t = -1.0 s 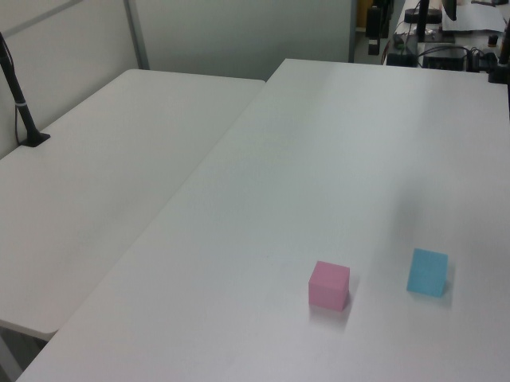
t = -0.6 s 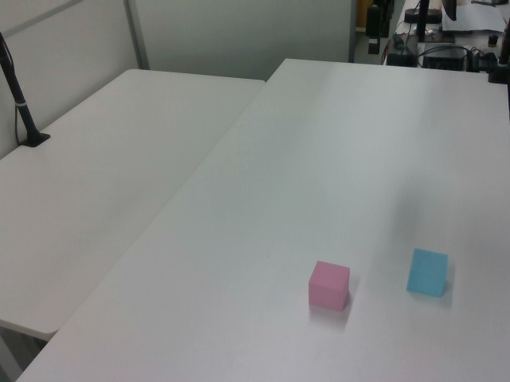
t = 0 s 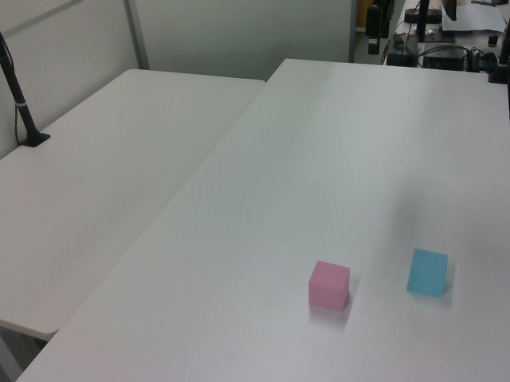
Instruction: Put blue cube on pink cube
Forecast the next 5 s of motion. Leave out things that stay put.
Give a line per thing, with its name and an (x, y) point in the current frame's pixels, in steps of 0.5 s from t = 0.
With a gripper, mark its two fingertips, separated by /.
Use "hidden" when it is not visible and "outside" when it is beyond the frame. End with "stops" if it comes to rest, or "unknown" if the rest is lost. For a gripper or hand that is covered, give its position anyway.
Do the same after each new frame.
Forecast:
blue cube: (428, 272) (428, 272) (428, 272) (428, 272) (428, 272) (428, 272) (428, 272) (428, 272) (427, 272) (425, 248) (413, 198)
gripper: (385, 39)/(375, 55) (378, 50)/(369, 66) (384, 78)/(376, 99) (439, 106)/(439, 132) (446, 167)/(443, 194) (446, 226)/(439, 256) (437, 247)/(429, 279) (437, 252)/(430, 285) (433, 265)/(429, 288) (429, 250)/(426, 272) (427, 179)/(423, 199)

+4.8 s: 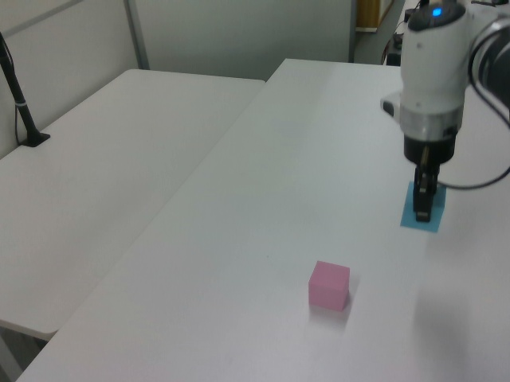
blue cube: (424, 207) (396, 183) (354, 188) (331, 223) (328, 248) (330, 256) (331, 263) stops
gripper: (427, 203)/(423, 224) (412, 169)/(407, 188) (355, 181)/(348, 200) (332, 215)/(325, 235) (334, 239)/(326, 260) (336, 249)/(327, 270) (339, 254)/(331, 277) (340, 247)/(327, 281) (355, 178)/(343, 209) (376, 62)/(367, 81) (395, 33)/(384, 49)

